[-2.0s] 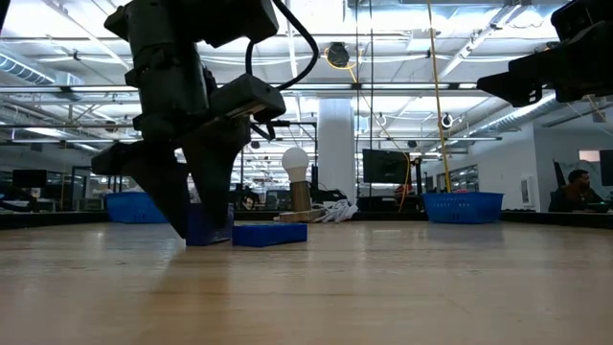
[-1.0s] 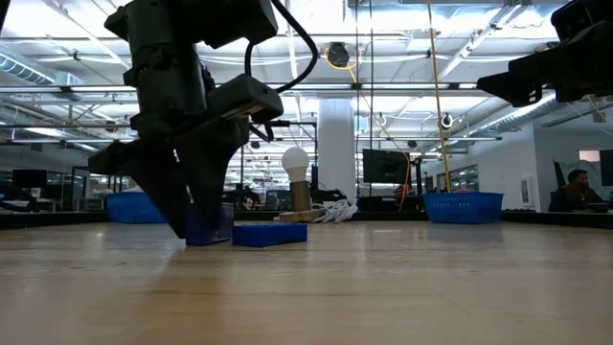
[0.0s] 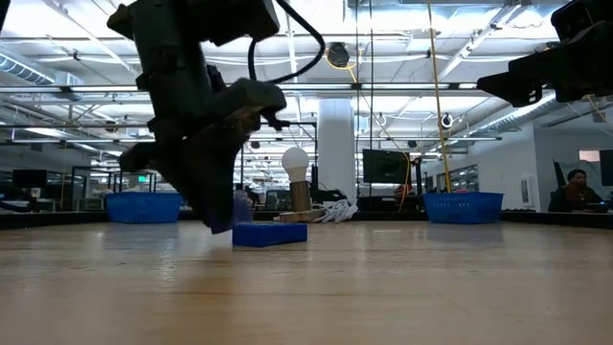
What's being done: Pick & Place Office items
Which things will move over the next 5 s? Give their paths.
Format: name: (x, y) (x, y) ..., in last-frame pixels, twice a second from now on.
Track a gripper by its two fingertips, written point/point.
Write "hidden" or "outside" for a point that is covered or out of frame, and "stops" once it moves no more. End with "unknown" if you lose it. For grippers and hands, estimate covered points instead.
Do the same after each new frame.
small dark blue box: (230, 211) (312, 64) (333, 7) (256, 25) hidden hidden hidden hidden hidden hidden hidden
robot's left gripper: (217, 223)/(226, 221) (298, 83)/(303, 75) (337, 26)/(339, 15) (261, 39)/(262, 31) (193, 98)/(198, 94) (176, 159)/(182, 156) (150, 191)/(159, 189) (150, 193)/(165, 190) (178, 147)/(192, 138) (190, 108)/(199, 94) (196, 97)/(202, 81)

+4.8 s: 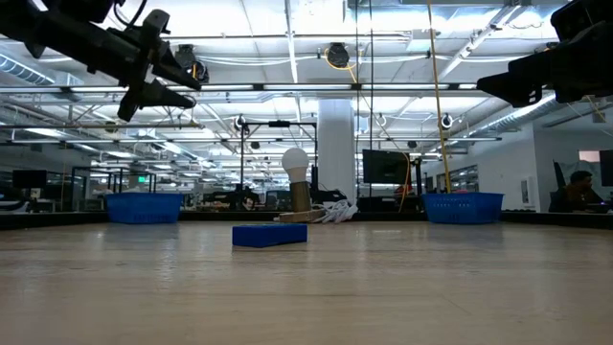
flat blue rectangular eraser: (269, 235) (269, 235) (269, 235) (269, 235) (269, 235) (260, 234) (238, 232) (221, 230) stops
robot's left gripper: (195, 103)/(202, 88) (194, 93)/(201, 76) (216, 107)/(223, 91) (251, 142)/(260, 120) (334, 101)/(340, 56) (305, 203)/(314, 183) (209, 223)/(219, 228) (223, 201)/(236, 203) (217, 208)/(221, 214) (214, 239)/(219, 245) (201, 245)/(205, 252)

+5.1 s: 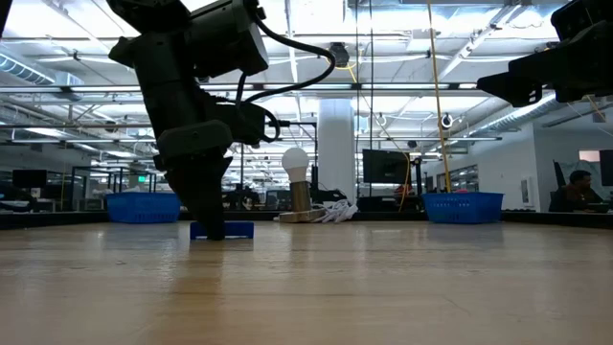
flat blue rectangular eraser: (221, 230) (221, 230) (221, 230) (224, 230) (246, 201) (216, 139) (165, 138) hidden hidden hidden hidden
robot's left gripper: (200, 245)/(204, 253) (190, 247)/(192, 255) (190, 248)/(192, 255) (194, 249)/(195, 254) (229, 229)/(235, 231) (225, 120)/(231, 117) (158, 142)/(172, 136) (137, 180)/(153, 176) (139, 197)/(162, 191) (171, 173)/(191, 160) (192, 109)/(194, 85)

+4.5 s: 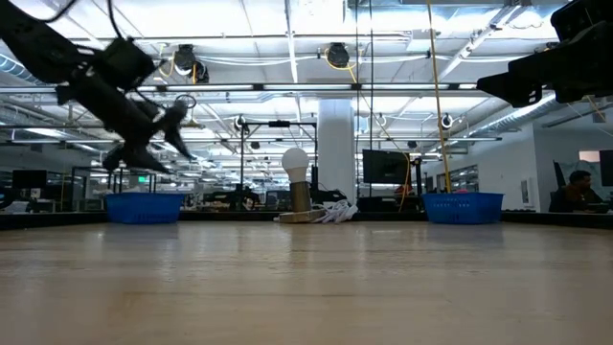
robot's left gripper: (171, 173)/(191, 160) (192, 109)/(194, 85) (198, 69)/(189, 39) (163, 32)/(153, 6) (151, 43)/(137, 17) (156, 65)/(143, 43) (156, 92)/(144, 76) stops

